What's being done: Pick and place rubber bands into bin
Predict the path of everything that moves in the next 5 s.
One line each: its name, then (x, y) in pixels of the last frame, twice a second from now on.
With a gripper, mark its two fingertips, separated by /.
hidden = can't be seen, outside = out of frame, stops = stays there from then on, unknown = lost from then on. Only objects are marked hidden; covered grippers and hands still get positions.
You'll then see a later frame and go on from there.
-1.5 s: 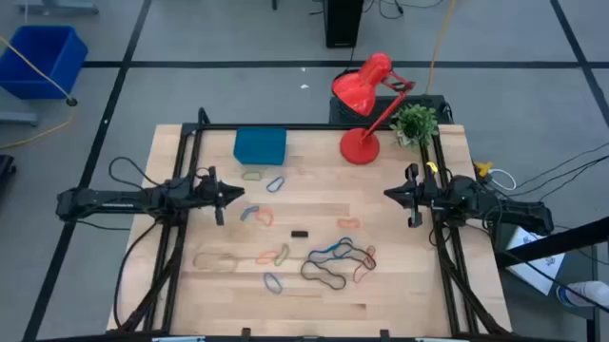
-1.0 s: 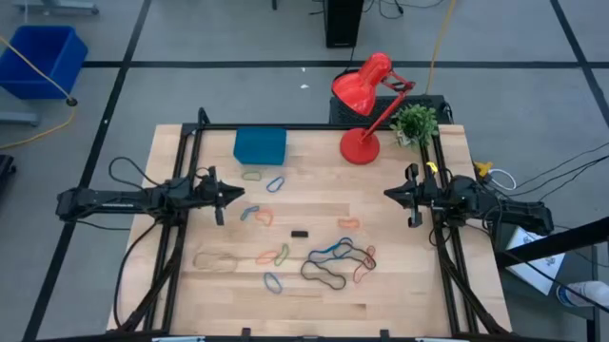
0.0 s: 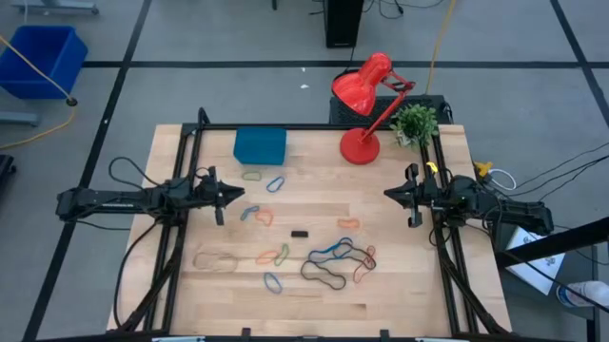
robot's left gripper: (245, 190)/(246, 193) (245, 190)/(246, 193) (245, 190)/(246, 193) (245, 190)/(246, 193) (242, 180)/(243, 183) (242, 178)/(243, 181) (246, 183)/(246, 185) (267, 195)/(267, 198) (276, 182)/(276, 184) (275, 178)/(275, 181) (273, 178)/(275, 188)
robot's right gripper: (385, 192)/(384, 192) (384, 192)/(384, 192) (385, 192)/(384, 192) (385, 192)/(385, 192) (384, 193)/(384, 192) (384, 193)/(384, 192) (385, 191)/(385, 191) (386, 180)/(386, 179) stops

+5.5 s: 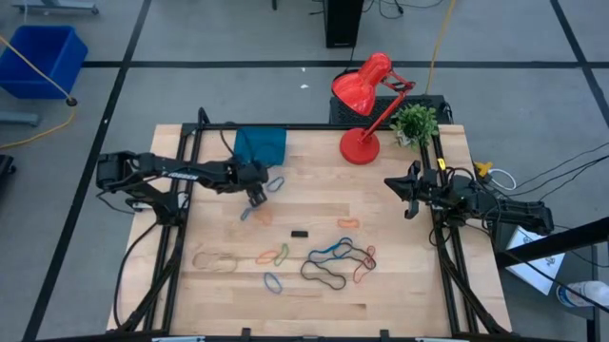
robot's left gripper: (254, 174)/(260, 183) (252, 172)/(258, 180) (254, 171)/(261, 180) (255, 172)/(262, 179) (255, 171)/(262, 179) (259, 175)/(266, 181) (262, 179)/(262, 180) (269, 179)/(269, 180) (268, 143)/(268, 143) (258, 140)/(258, 141) (260, 151)/(260, 151)

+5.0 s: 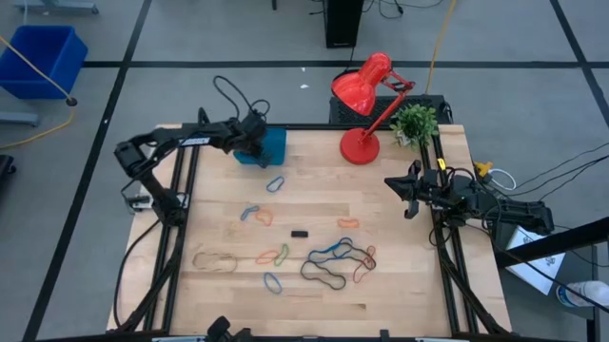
robot's left gripper: (260, 151)/(260, 151) (259, 152)/(260, 153) (256, 145)/(263, 152) (257, 134)/(266, 142) (277, 171)/(278, 184) (278, 190)/(277, 202) (273, 187)/(274, 199) (273, 189)/(273, 191) (273, 192)/(273, 192) (272, 179)/(272, 179) (263, 150)/(263, 151)

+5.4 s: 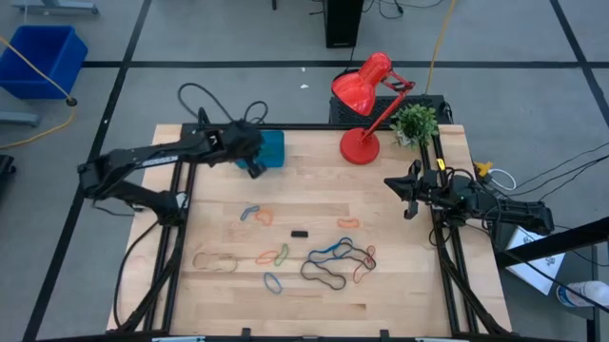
robot's left gripper: (260, 147)/(260, 148) (259, 155)/(260, 155) (259, 156)/(259, 158) (261, 153)/(263, 155) (260, 143)/(264, 149) (256, 182)/(256, 190) (240, 205)/(242, 212) (244, 209)/(246, 216) stops

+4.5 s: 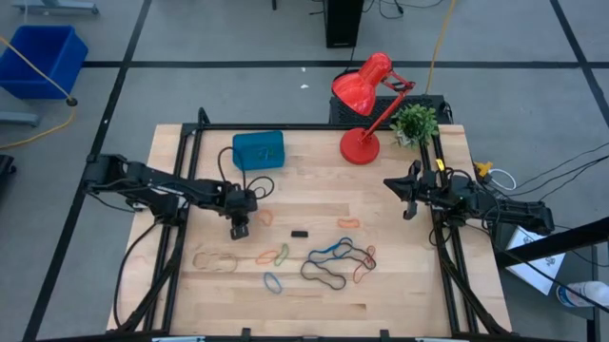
narrow blue rubber band: hidden hidden hidden (249, 213) (251, 213) (255, 206) (259, 185) (263, 164) (269, 149) hidden hidden
robot's left gripper: (247, 214)/(248, 221) (245, 212)/(246, 220) (241, 207)/(243, 214) (240, 204)/(242, 211) (243, 209)/(243, 210) (260, 207)/(260, 207) (280, 189)/(280, 189) (272, 137)/(272, 137) (264, 133)/(264, 133) (264, 146)/(264, 147) (264, 148)/(265, 149)

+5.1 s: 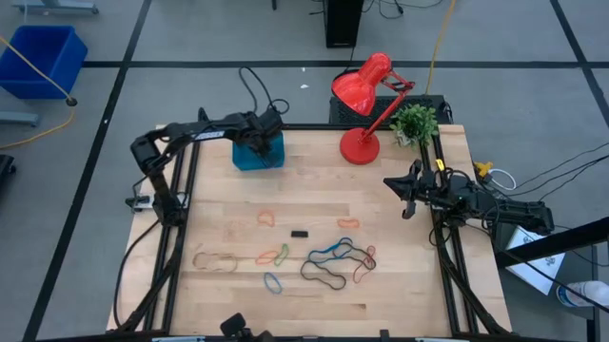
robot's left gripper: (264, 147)/(265, 149) (263, 140)/(264, 141) (275, 177)/(275, 179) (267, 210)/(267, 212) (272, 210)/(271, 212) (273, 206)/(273, 208) (273, 203)/(273, 211) (272, 210)/(272, 217) stops

